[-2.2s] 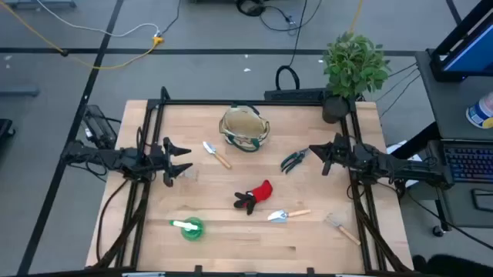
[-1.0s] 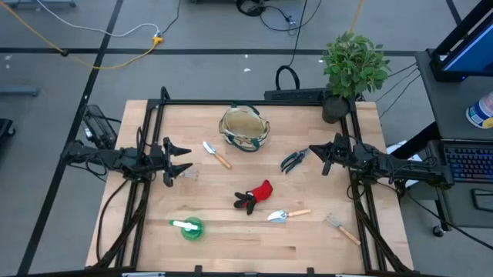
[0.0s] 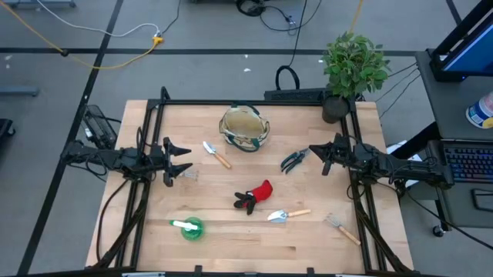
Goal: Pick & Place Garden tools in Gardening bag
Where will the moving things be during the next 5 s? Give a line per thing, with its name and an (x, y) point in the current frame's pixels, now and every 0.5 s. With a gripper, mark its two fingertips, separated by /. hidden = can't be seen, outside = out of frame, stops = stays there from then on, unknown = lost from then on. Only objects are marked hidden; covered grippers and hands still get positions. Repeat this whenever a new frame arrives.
robot's left gripper: (192, 152)/(193, 165) (192, 152)/(193, 165) (192, 152)/(193, 165) (192, 152)/(193, 165) (190, 146)/(193, 159) (190, 146)/(192, 159) (190, 146)/(192, 158) (188, 148)/(188, 161) (190, 170)/(188, 184) (183, 205)/(179, 220) (176, 216)/(170, 231)
robot's right gripper: (309, 148)/(309, 148) (309, 148)/(309, 148) (309, 148)/(309, 148) (309, 146)/(309, 146) (309, 145)/(309, 145) (310, 144)/(310, 144) (314, 136)/(314, 136) (318, 130)/(318, 130) stops

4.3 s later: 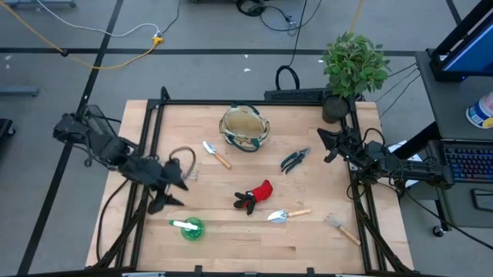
green spray bottle: (190, 228) (190, 228) (190, 228) (190, 228) (190, 228) (190, 228) (193, 225) (198, 219) (204, 213) (214, 177) (224, 142)
robot's left gripper: (188, 193)/(183, 208) (177, 215)/(171, 230) (176, 215)/(171, 230) (186, 212)/(183, 227) (185, 217)/(182, 233) (185, 221)/(182, 237) (188, 219)/(185, 235) (188, 222)/(187, 228) (204, 204)/(204, 208) (226, 115)/(227, 118) (234, 110)/(235, 113)

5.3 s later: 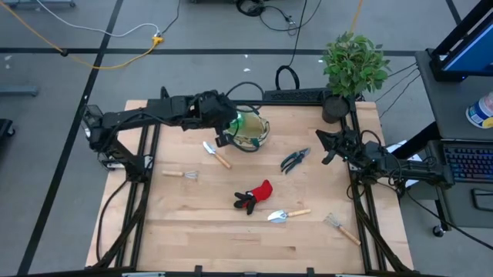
green spray bottle: (230, 120) (230, 122) (229, 124) (229, 126) (228, 126) (230, 128) (230, 130) stops
robot's left gripper: (230, 116)/(231, 119) (231, 121)/(232, 123) (229, 120)/(230, 123) (229, 121)/(229, 123) (228, 120)/(229, 123) (230, 122)/(231, 124) (230, 121)/(232, 126) (228, 116)/(231, 123) (221, 118)/(224, 125) (216, 124)/(219, 131) (217, 129)/(219, 137)
robot's right gripper: (316, 131)/(316, 131) (316, 131)/(316, 131) (316, 131)/(316, 131) (316, 131)/(316, 131) (316, 131)/(316, 131) (316, 131)/(316, 131) (316, 131)/(316, 131) (316, 131)/(316, 131) (317, 131)/(317, 131) (312, 137)/(312, 137) (302, 151)/(302, 151)

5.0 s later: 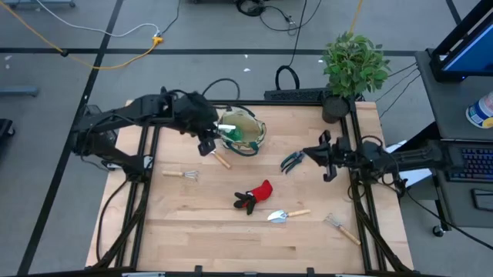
red and black glove: (254, 196) (254, 196) (254, 196) (254, 196) (253, 197) (252, 197) (250, 194) (244, 181) (237, 145) (232, 116) (233, 117)
robot's left gripper: (217, 129)/(219, 137) (206, 146)/(207, 154) (193, 158)/(192, 165) (191, 160)/(190, 167) (192, 159)/(191, 166) (192, 159)/(191, 165) (191, 159)/(191, 166) (191, 159)/(191, 166) (192, 155)/(192, 161) stops
robot's right gripper: (302, 151)/(302, 151) (277, 170)/(277, 170) (254, 185)/(254, 182) (259, 195)/(257, 184) (261, 196)/(257, 183) (258, 202)/(253, 190) (255, 198)/(254, 192) (246, 179)/(246, 177) (237, 124)/(238, 122) (235, 118)/(236, 116) (236, 121)/(238, 117)

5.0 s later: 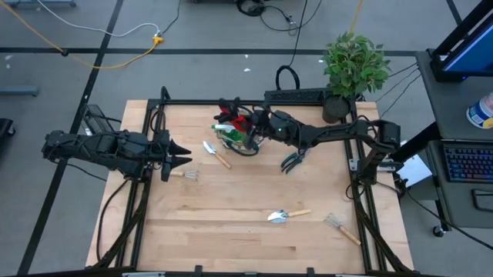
red and black glove: (233, 117) (235, 115) (241, 122) (248, 129) stops
robot's right gripper: (236, 121)/(238, 117) (237, 120)/(240, 113) (236, 121)/(241, 112) (235, 122)/(241, 112) (243, 128)/(247, 118) (269, 151)/(272, 140) (286, 160)/(286, 149) (286, 161)/(285, 151) (288, 165)/(286, 155) (286, 166)/(284, 157) (285, 167)/(283, 158)

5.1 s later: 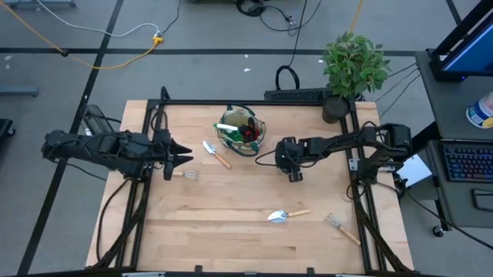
green-handled pruning shears: (293, 160) (285, 159) (277, 157) (271, 151) (268, 134) (262, 122) (253, 124) stops
robot's right gripper: (285, 166)/(284, 159) (283, 163)/(283, 161) (271, 157)/(271, 155) (262, 141)/(262, 139) (263, 122)/(263, 121) (260, 109)/(260, 108) (250, 112)/(251, 110) (248, 113)/(249, 111) (248, 116)/(249, 112) stops

